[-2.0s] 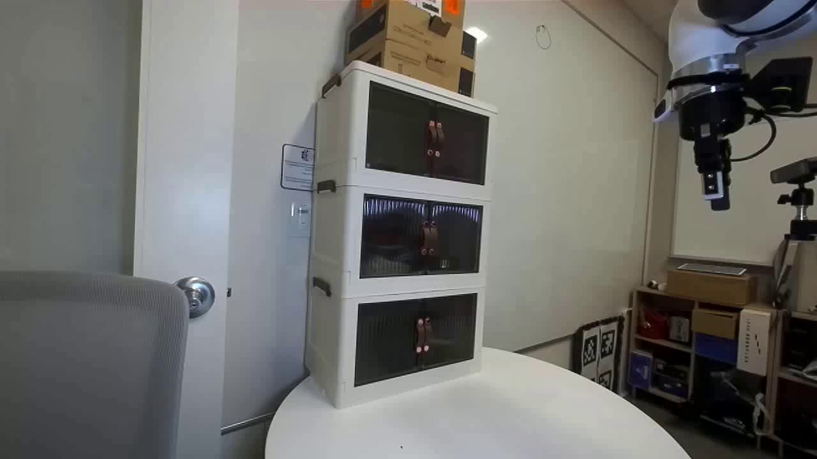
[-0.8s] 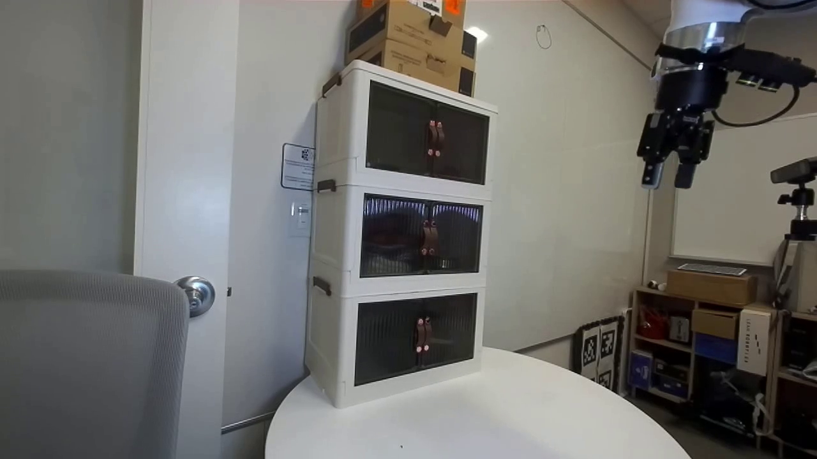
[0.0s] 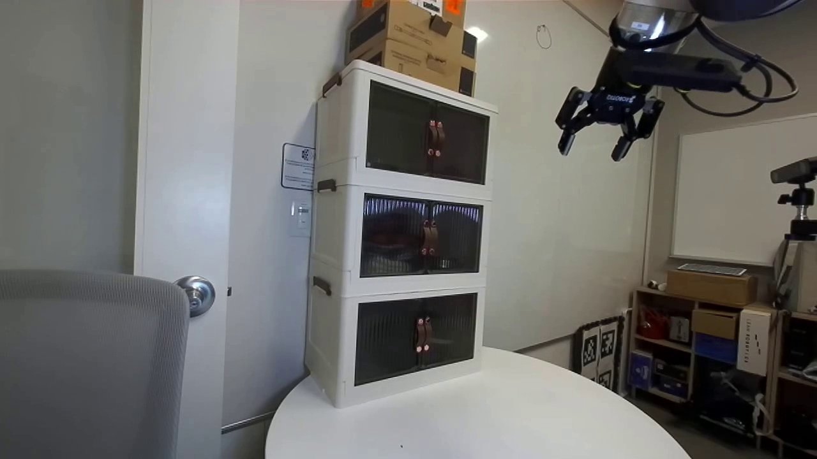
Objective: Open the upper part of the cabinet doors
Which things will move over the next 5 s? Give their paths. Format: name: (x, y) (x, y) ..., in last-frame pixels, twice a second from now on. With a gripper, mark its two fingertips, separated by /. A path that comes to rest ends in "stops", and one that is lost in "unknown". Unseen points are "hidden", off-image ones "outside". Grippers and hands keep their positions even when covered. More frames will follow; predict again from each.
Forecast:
gripper: (611, 158)/(563, 153) (578, 142)/(532, 134) (550, 120)/(507, 110) (544, 113)/(503, 103) (550, 107)/(509, 98) (516, 121)/(479, 107) (500, 150)/(470, 135) (482, 152)/(455, 137) (458, 154)/(432, 139) (452, 152)/(427, 137) (456, 146)/(430, 133)

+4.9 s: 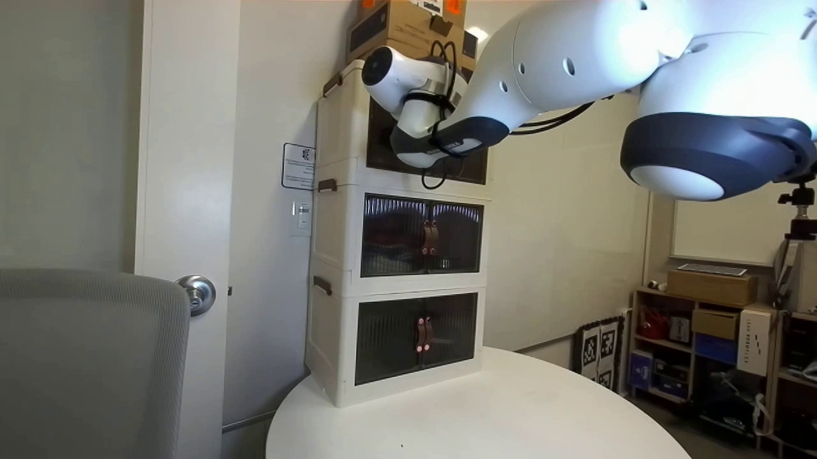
gripper: (455, 146)/(429, 133) (463, 146)/(435, 137) (468, 147)/(439, 141) (473, 143)/(441, 137) (456, 150)/(424, 139) (428, 158)/(394, 143) (457, 149)/(420, 139) (482, 144)/(441, 142) (507, 134)/(461, 141) (501, 125)/(460, 120) (498, 126)/(457, 118)

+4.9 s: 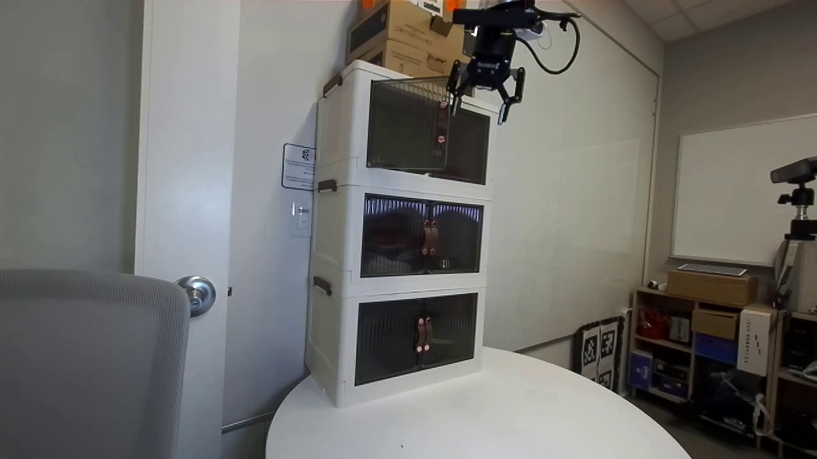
gripper: (499, 126)/(458, 119) (484, 125)/(445, 110) (476, 129)/(438, 107) (480, 129)/(441, 107) (533, 126)/(489, 102) (591, 142)/(548, 132) (554, 163)/(518, 155) (508, 165)/(479, 152) (493, 166)/(468, 149) (485, 154)/(465, 135) (486, 155)/(466, 136)

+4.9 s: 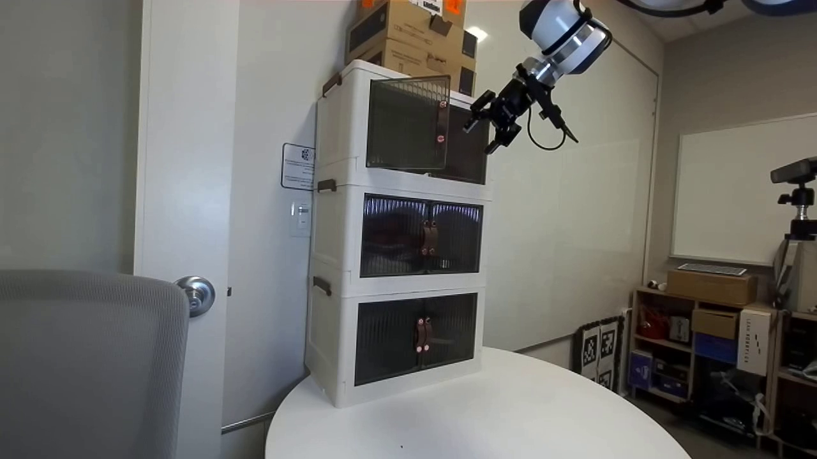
gripper: (486, 155)/(466, 136) (481, 147)/(462, 131) (468, 130)/(449, 113) (466, 136)/(448, 118) (454, 148)/(436, 129) (439, 146)/(425, 124) (445, 152)/(434, 133) (472, 166)/(465, 147) (481, 167)/(477, 146) (458, 153)/(454, 129) (461, 153)/(457, 130)

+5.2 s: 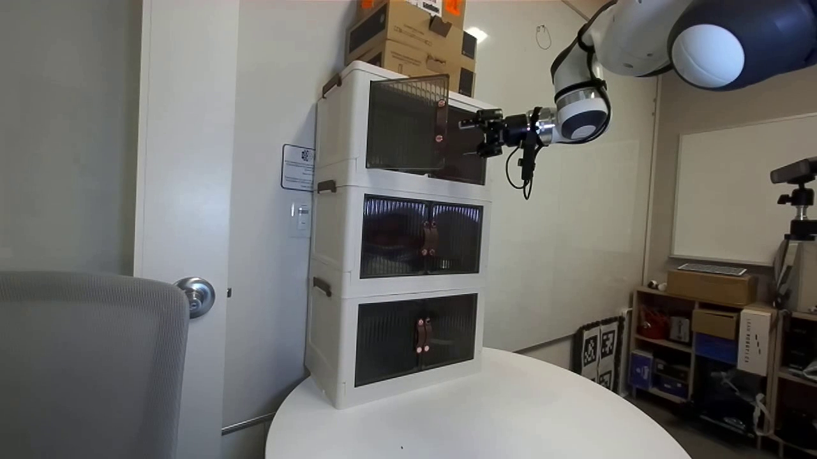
gripper: (461, 153)/(457, 130) (461, 153)/(457, 130) (461, 153)/(457, 130) (461, 153)/(457, 130) (445, 148)/(440, 125) (428, 135)/(423, 115) (446, 134)/(436, 117) (446, 147)/(435, 131) (437, 156)/(425, 141) (436, 149)/(425, 134) (433, 140)/(424, 123)

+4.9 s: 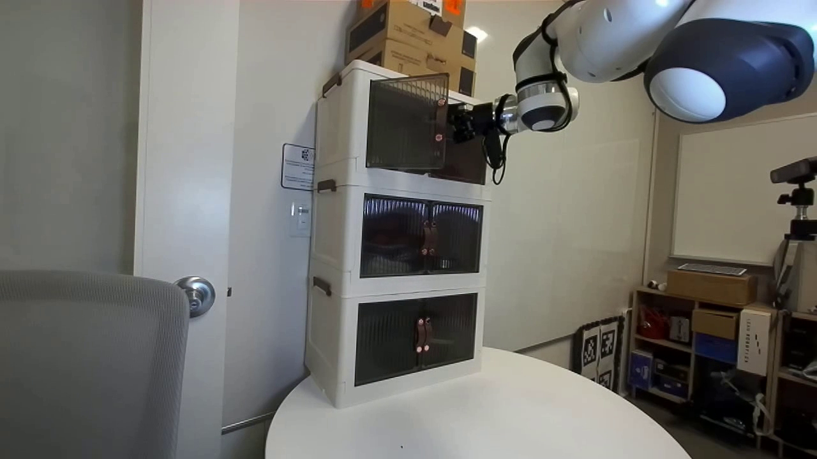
smoked translucent cabinet door: (407, 122) (407, 122) (406, 122) (406, 121) (406, 121) (406, 121) (406, 121) (406, 121) (404, 120) (389, 112) (386, 111)
gripper: (433, 140)/(424, 124) (432, 143)/(427, 120) (435, 142)/(431, 117) (441, 145)/(436, 118) (445, 141)/(440, 113) (441, 137)/(435, 112) (447, 141)/(439, 121) (436, 144)/(427, 123) (425, 146)/(418, 122) (432, 143)/(424, 120) (459, 143)/(446, 127)

